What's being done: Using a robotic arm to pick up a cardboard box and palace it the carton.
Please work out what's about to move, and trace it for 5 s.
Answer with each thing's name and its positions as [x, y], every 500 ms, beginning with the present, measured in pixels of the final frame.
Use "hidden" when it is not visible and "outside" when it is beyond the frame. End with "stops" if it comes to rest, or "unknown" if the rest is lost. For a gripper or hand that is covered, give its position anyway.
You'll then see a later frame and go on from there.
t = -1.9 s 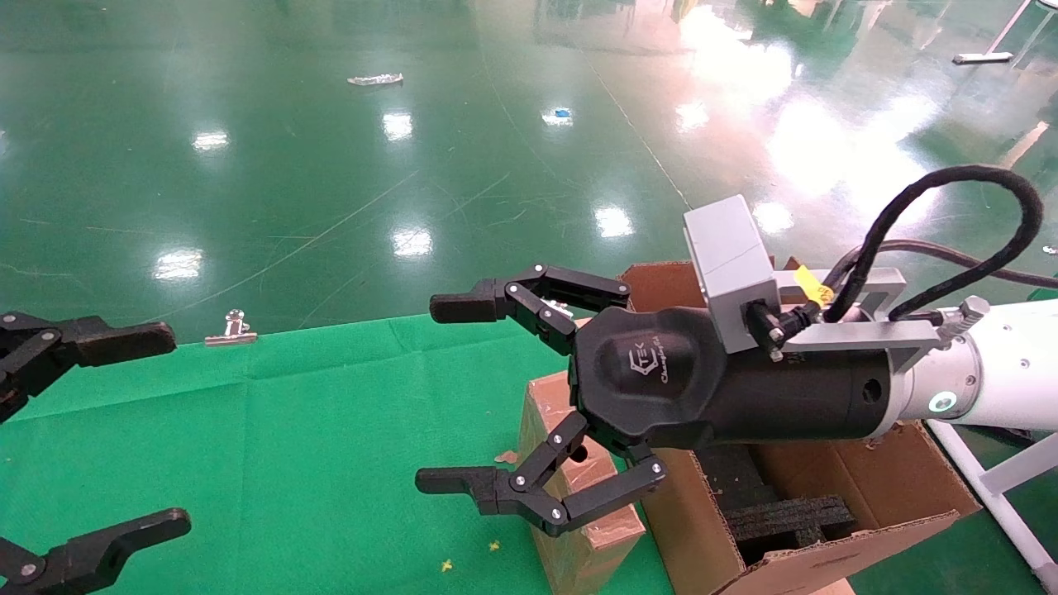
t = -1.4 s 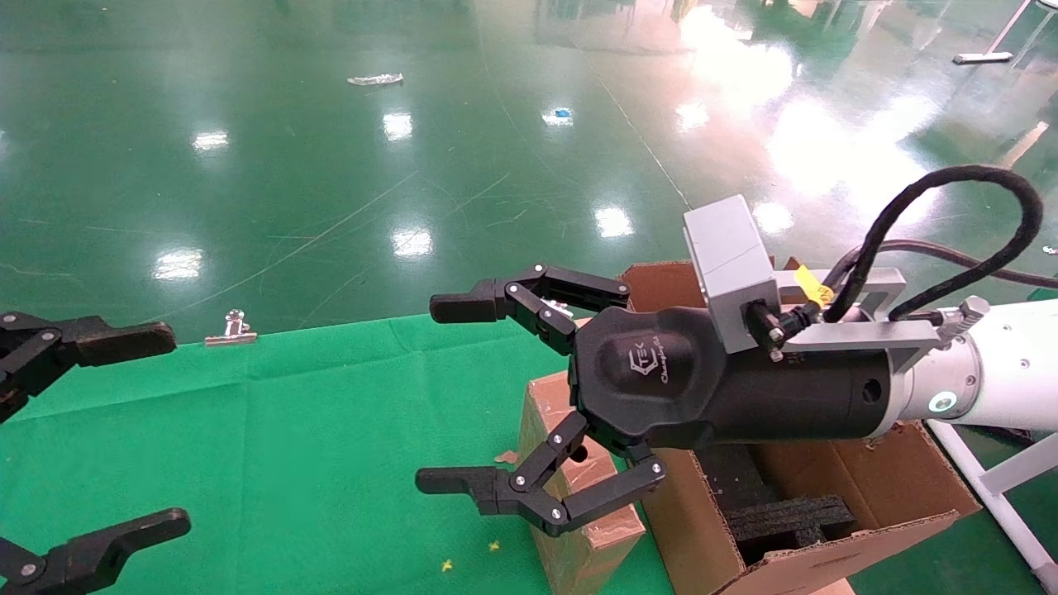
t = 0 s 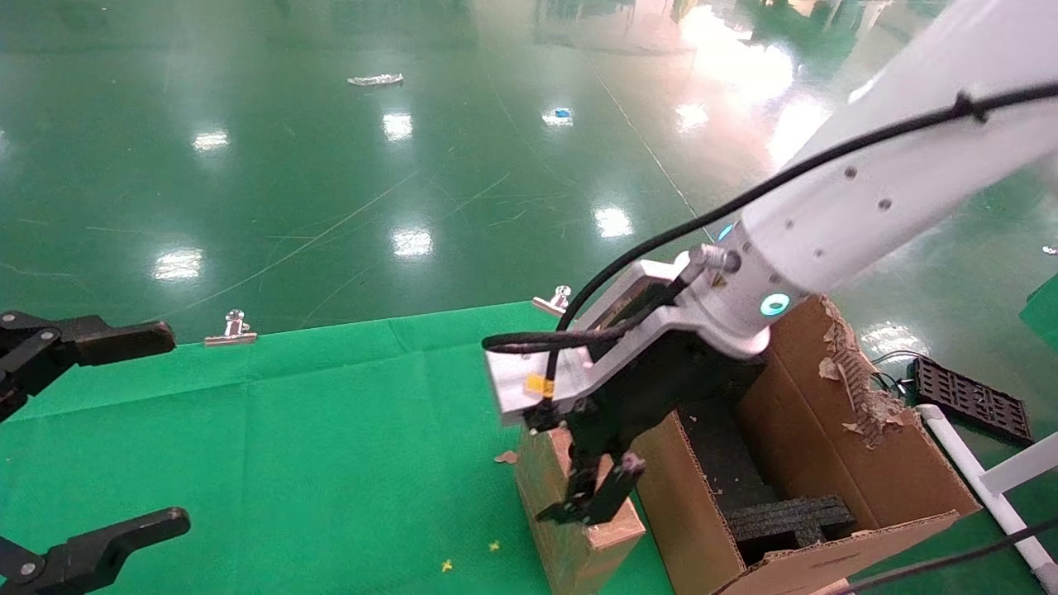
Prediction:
small brown cardboard box: [572, 491] [572, 491] [572, 491] [572, 491] [572, 491] [579, 489] [582, 461] [639, 281] [765, 246] [821, 342] [815, 387]
robot's left gripper: outside outside outside outside outside outside [6, 514] [20, 510] stops
robot's right gripper: [533, 473] [601, 469] [608, 426] [582, 464] [586, 478] [593, 480] [599, 482] [623, 260] [806, 234] [839, 343] [849, 380]

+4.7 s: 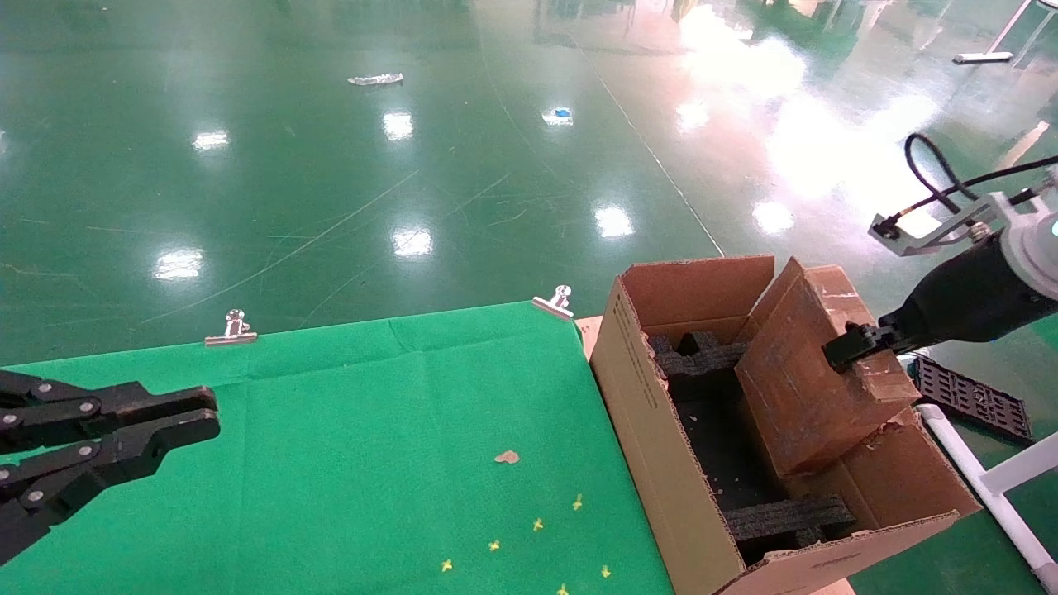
small brown cardboard box: [820, 374] [811, 395] [802, 417] [794, 435] [793, 433] [778, 440] [757, 451] stops
robot's left gripper: [21, 510] [18, 510] outside outside stops
robot's right gripper: [844, 358] [849, 388] [834, 424] [798, 439] [808, 440] [809, 429] [794, 368] [798, 184] [723, 200] [594, 258] [512, 307]

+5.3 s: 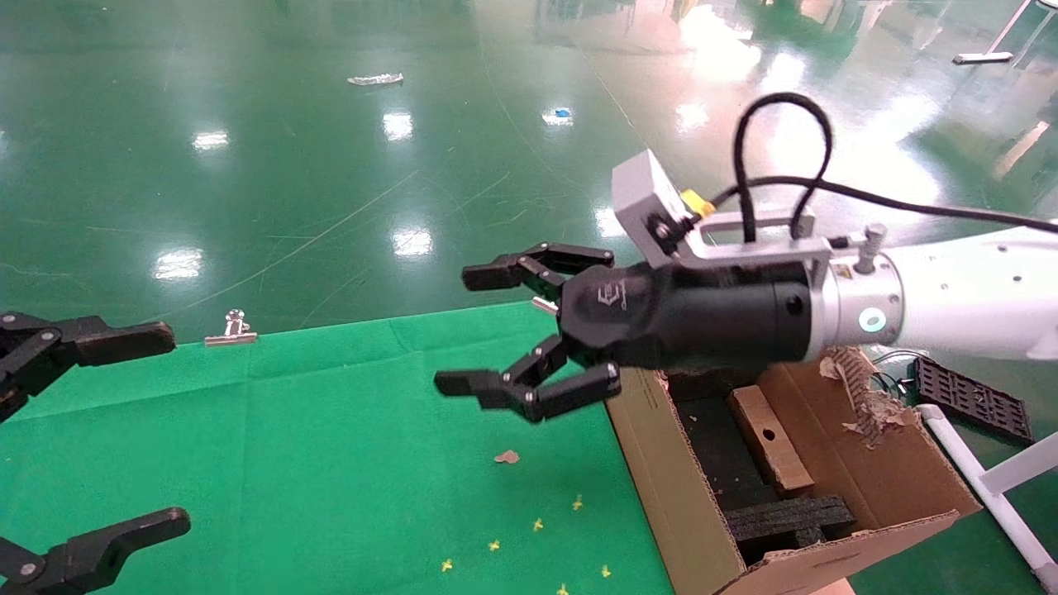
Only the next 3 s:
robot's right gripper: [483, 339] [472, 409] stops

